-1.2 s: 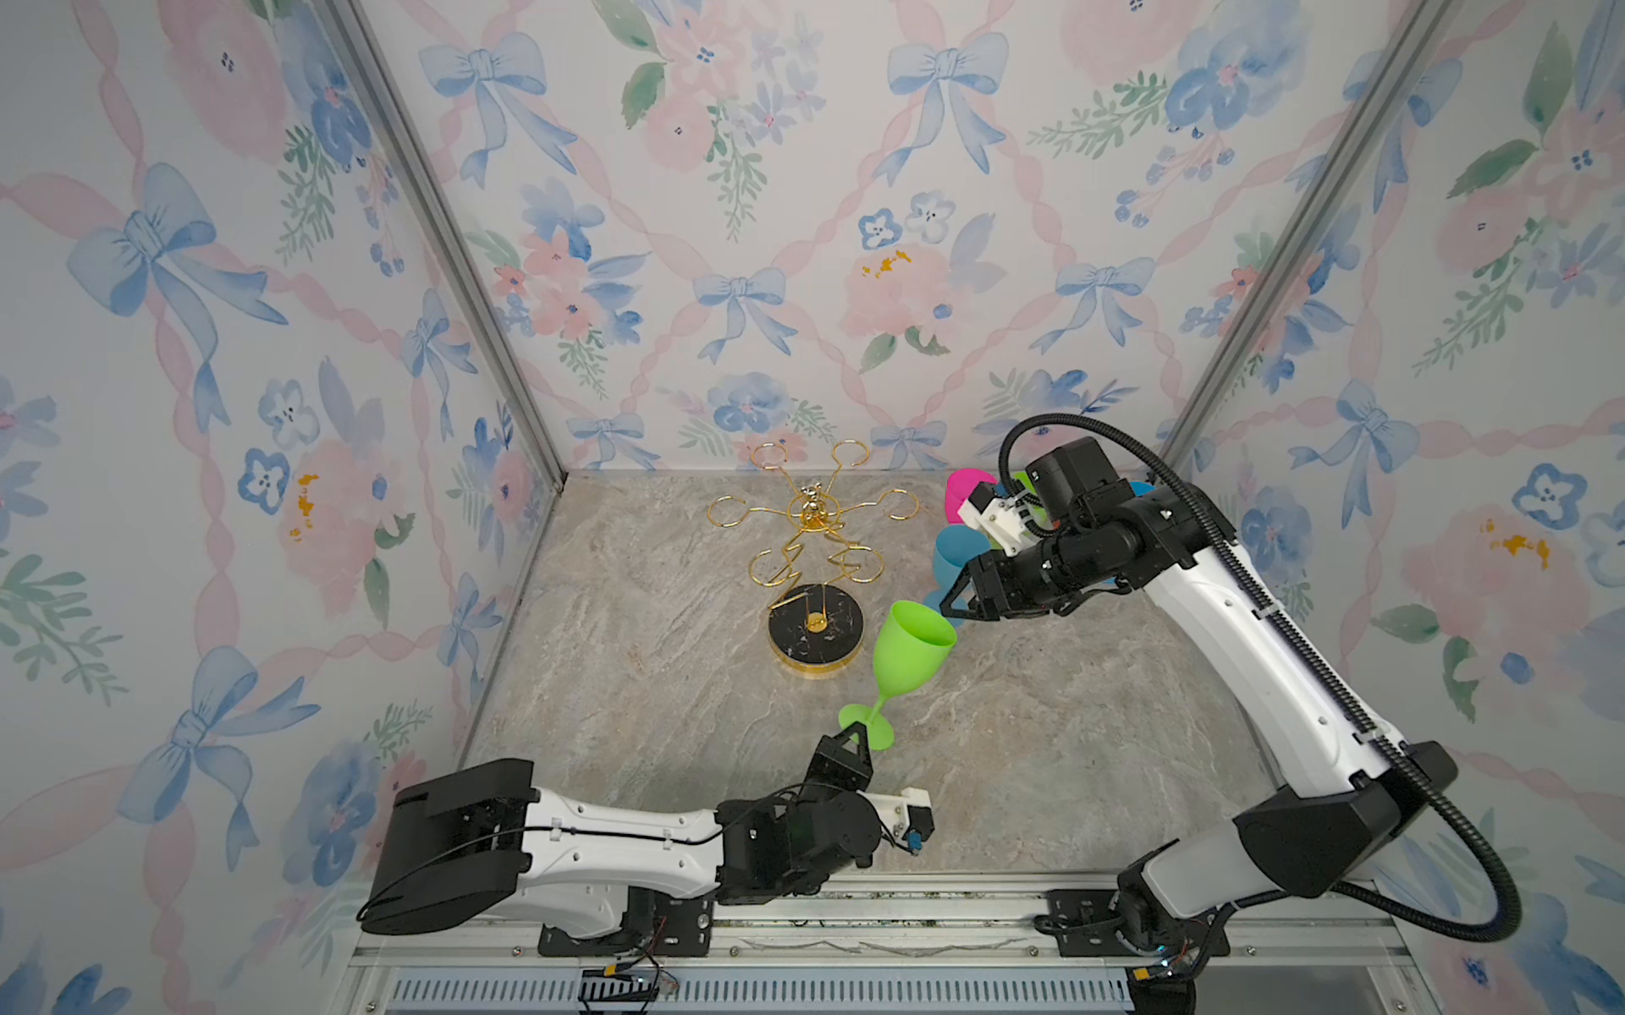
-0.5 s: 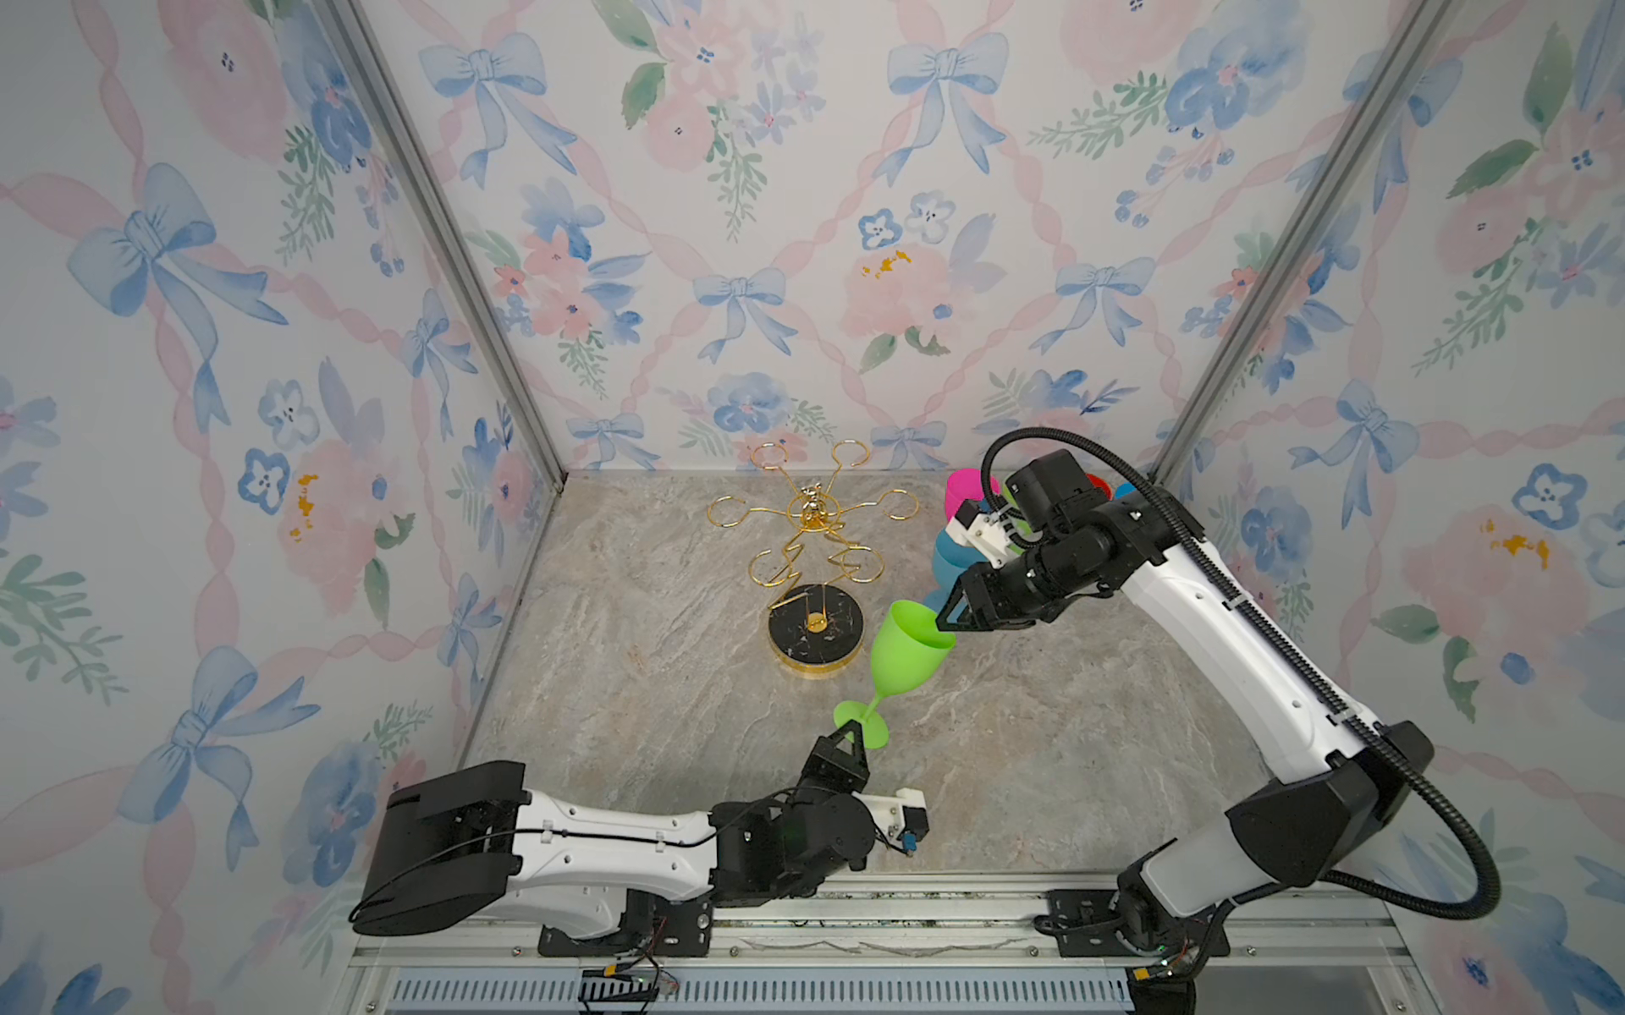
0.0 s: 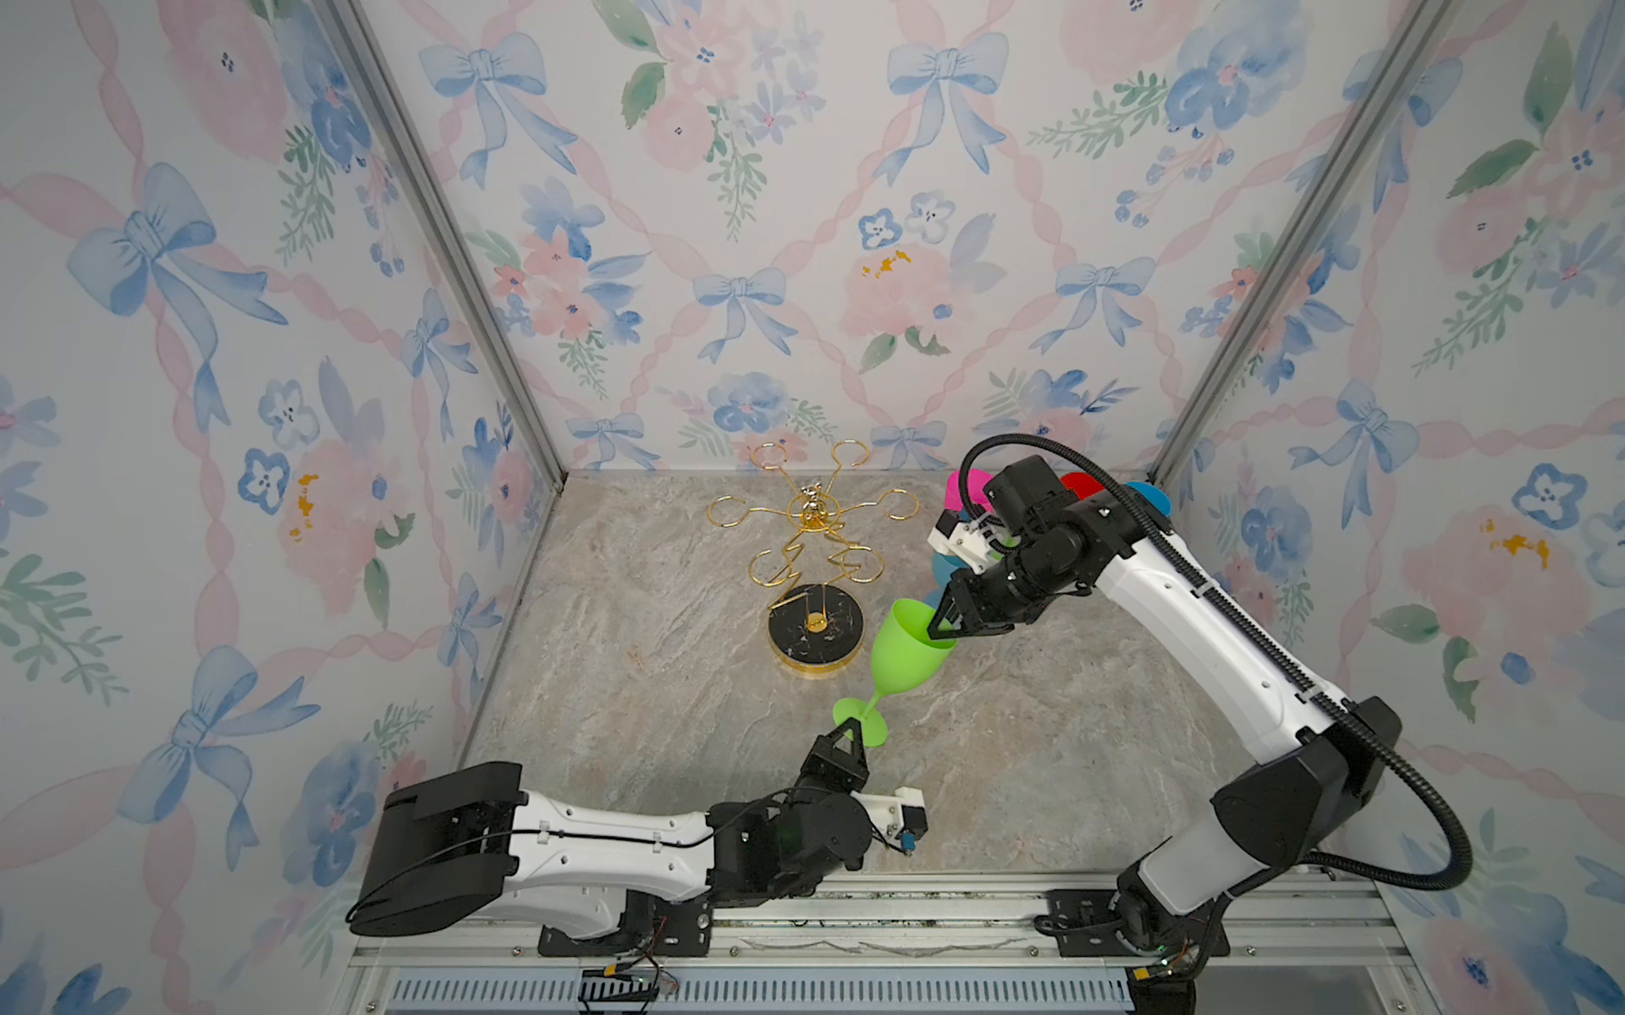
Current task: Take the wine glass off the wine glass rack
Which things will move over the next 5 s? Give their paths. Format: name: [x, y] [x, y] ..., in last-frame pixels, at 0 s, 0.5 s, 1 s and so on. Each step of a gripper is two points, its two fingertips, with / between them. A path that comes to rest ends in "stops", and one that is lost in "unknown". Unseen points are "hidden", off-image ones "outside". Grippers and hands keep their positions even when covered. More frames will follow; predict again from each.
green wine glass: [899, 665] [899, 665] [905, 660] [919, 650] [965, 645] [1006, 652] [1029, 618] [1015, 581] stops
robot's left gripper: [856, 721]/[855, 723] [854, 721]/[853, 722] [862, 716]/[853, 731] [882, 715]/[869, 751] [892, 704]/[907, 770] [842, 684]/[889, 748] [774, 659]/[837, 699] [712, 643]/[780, 662] [660, 638]/[730, 637] [631, 638]/[701, 627] [631, 637]/[700, 626]
robot's right gripper: [930, 635]/[940, 634] [934, 635]/[936, 635] [936, 635]/[936, 635] [954, 622]/[955, 622] [1003, 620]/[1004, 620] [1043, 628]/[1045, 628] [1071, 602]/[1073, 602] [1050, 558]/[1052, 558] stops

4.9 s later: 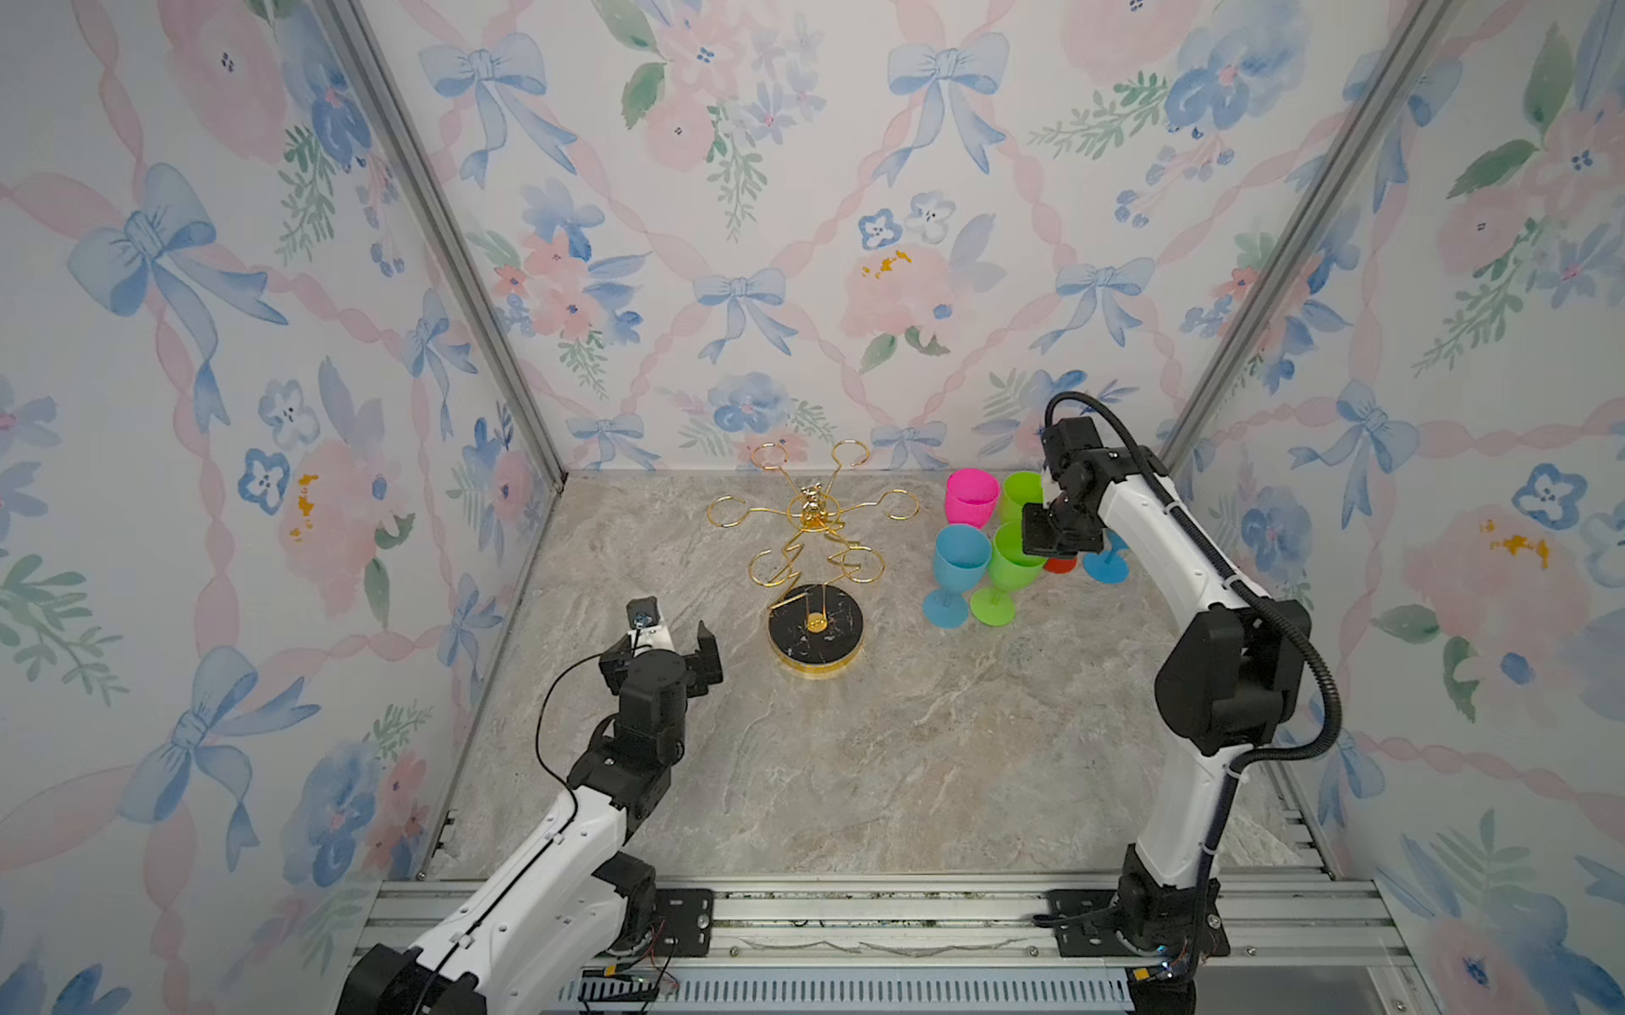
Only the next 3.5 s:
robot's right gripper: [1043, 551]/[1045, 551] [1041, 550]/[1051, 551] [1036, 532]/[1070, 535] [1072, 548]/[1138, 561] [1083, 586]/[1150, 602] [1070, 608]/[1134, 620] [1052, 608]/[1114, 614] [1052, 608]/[1114, 614]

